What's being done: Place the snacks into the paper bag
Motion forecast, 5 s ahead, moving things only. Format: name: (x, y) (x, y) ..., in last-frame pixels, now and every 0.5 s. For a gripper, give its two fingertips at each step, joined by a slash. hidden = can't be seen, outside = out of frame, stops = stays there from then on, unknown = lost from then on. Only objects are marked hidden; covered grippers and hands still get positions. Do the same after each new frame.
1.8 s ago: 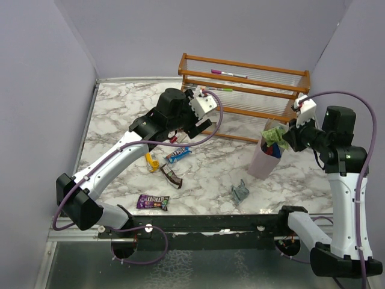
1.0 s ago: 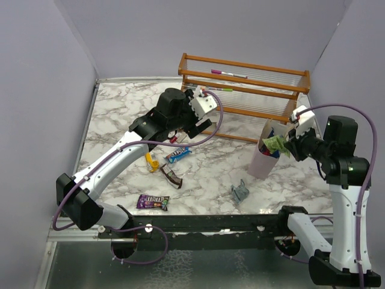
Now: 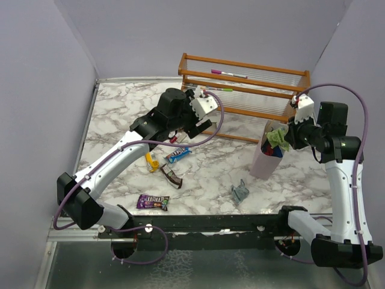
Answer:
green snack packet: (277, 138) (270, 149) hidden hidden hidden hidden hidden hidden hidden hidden hidden
silver-grey snack packet: (240, 192) (240, 192) (240, 192) (240, 192) (240, 192) (240, 192) (240, 192) (240, 192) (240, 192) (240, 193) (236, 185)
robot's left gripper: (193, 107)/(204, 125) (193, 110)/(203, 128) (191, 112)/(202, 131) (170, 118)/(182, 134) (141, 133)/(155, 143) (179, 139)/(186, 154) (217, 162)/(222, 175) (229, 177)/(235, 186) (233, 182)/(237, 187) (234, 185)/(234, 187) (231, 176)/(231, 177)
robot's right gripper: (285, 137)/(286, 137) (283, 137)/(286, 136) (276, 137)/(280, 135) (273, 130)/(281, 124) (269, 132)/(275, 126) (269, 129)/(277, 123) (270, 114)/(281, 108) (273, 117)/(285, 111) (274, 115)/(287, 107) (272, 117)/(285, 110) (270, 118)/(282, 109)

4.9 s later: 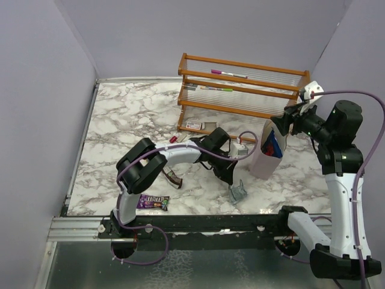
silver-grey snack packet: (238, 193) (233, 161) (236, 134) (242, 126) (246, 128) (248, 129) (269, 123) (282, 124) (284, 126) (282, 126) (279, 131)
robot's left gripper: (232, 183)/(232, 183) (223, 154)/(223, 154) (228, 126)/(228, 126) (233, 116)/(233, 117) (238, 119)/(238, 119) (239, 119)/(239, 120) (230, 114)/(234, 123) (211, 103)/(224, 120) (206, 100)/(220, 118) stops
robot's right gripper: (272, 116)/(285, 108) (266, 127)/(276, 117) (259, 131)/(266, 118) (256, 131)/(262, 117) (253, 130)/(256, 122) (254, 129)/(255, 128) (270, 125)/(271, 123) (291, 127)/(293, 126) (288, 129)/(290, 128) (287, 126)/(289, 125) (284, 131)/(286, 130)

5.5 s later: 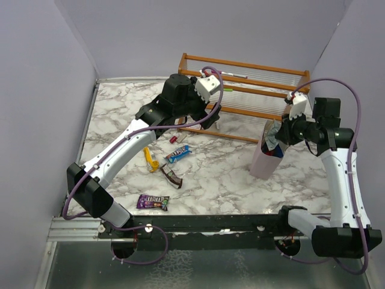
silver-grey snack packet: (273, 135) (270, 147) (269, 150) stops
yellow candy packet: (151, 160) (151, 160) (151, 160) (151, 160) (151, 160) (152, 161) (151, 161) (149, 161) (149, 160) (163, 147) (180, 132)
robot's left gripper: (204, 99)/(219, 117) (202, 98)/(217, 116) (192, 111)/(205, 129) (161, 128)/(175, 142) (142, 143)/(157, 153) (145, 151)/(159, 159) (156, 147)/(167, 155) (149, 148)/(161, 158) (147, 159)/(155, 166) (152, 158)/(155, 161) (176, 136)/(178, 140)
robot's right gripper: (276, 136)/(278, 135) (275, 136)/(281, 133) (272, 129)/(284, 123) (268, 122)/(279, 114) (267, 124)/(278, 116) (266, 127)/(277, 119) (265, 129)/(275, 120) (265, 128)/(275, 120) (264, 129)/(275, 120) (263, 124)/(272, 114) (254, 123)/(260, 111)

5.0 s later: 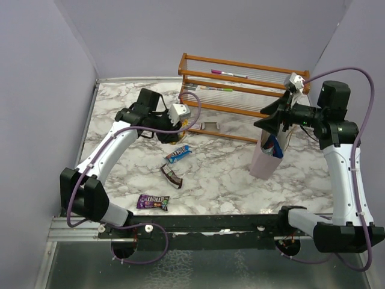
yellow candy packet: (180, 132) (208, 134) (215, 141) (221, 142) (229, 137) (261, 122) (286, 116) (289, 118) (284, 123) (281, 128) (280, 129)
robot's left gripper: (177, 136)/(179, 140) (211, 138)/(210, 142) (216, 145)/(215, 150) (216, 146)/(216, 151) (215, 140)/(213, 154) (206, 126)/(208, 146) (202, 123)/(205, 144) stops
robot's right gripper: (254, 123)/(260, 111) (225, 134)/(226, 119) (225, 140)/(224, 131) (225, 140)/(225, 139) (236, 136)/(236, 135) (272, 117)/(273, 116) (303, 116)/(304, 115) (296, 115)/(297, 114) (291, 120)/(292, 119) (288, 122)/(288, 121) (285, 124)/(286, 123)

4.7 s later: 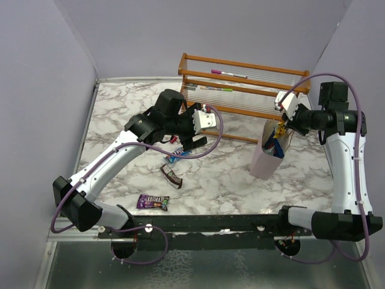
yellow candy packet: (280, 130) (280, 128) (282, 125) (282, 126) (281, 130) (281, 137) (279, 135) (277, 140) hidden hidden hidden
robot's left gripper: (202, 124)/(205, 145) (202, 124)/(205, 145) (202, 124)/(205, 145) (202, 124)/(205, 145) (202, 123)/(205, 145) (202, 123)/(205, 145) (202, 123)/(205, 145) (201, 125)/(204, 146) (195, 123)/(200, 143) (171, 130)/(179, 147) (166, 146)/(174, 158)
robot's right gripper: (286, 125)/(286, 124) (286, 121)/(286, 120) (287, 118)/(287, 117) (286, 122)/(286, 121) (286, 129)/(286, 128) (286, 133)/(286, 132) (284, 130)/(284, 129) (279, 134)/(281, 127) (275, 136)/(284, 118) (268, 124)/(281, 105) (265, 125)/(278, 106)

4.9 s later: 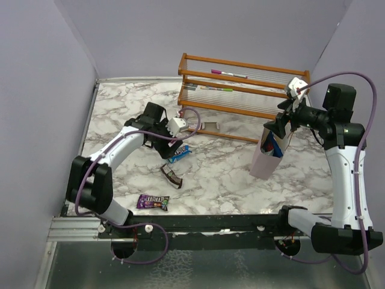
blue M&M's packet: (178, 154) (179, 153) (179, 153) (183, 145) (195, 131) (214, 124) (222, 120) (223, 120) (227, 121) (238, 119) (283, 111)
robot's left gripper: (165, 142)/(173, 155) (171, 154)/(176, 160) (174, 156)/(175, 158) (177, 150)/(177, 151) (191, 134)/(192, 134) (210, 129)/(210, 130) (215, 124)/(215, 125) (217, 125)/(217, 125) (218, 125)/(218, 127) (212, 121)/(216, 139) (202, 113)/(209, 136)
robot's right gripper: (264, 124)/(278, 106) (265, 127)/(279, 108) (265, 128)/(278, 109) (261, 128)/(271, 111) (244, 128)/(249, 112) (228, 131)/(233, 118) (226, 128)/(231, 119) (227, 126)/(231, 119) (231, 122)/(231, 121) (242, 120)/(242, 119) (290, 114)/(291, 113)

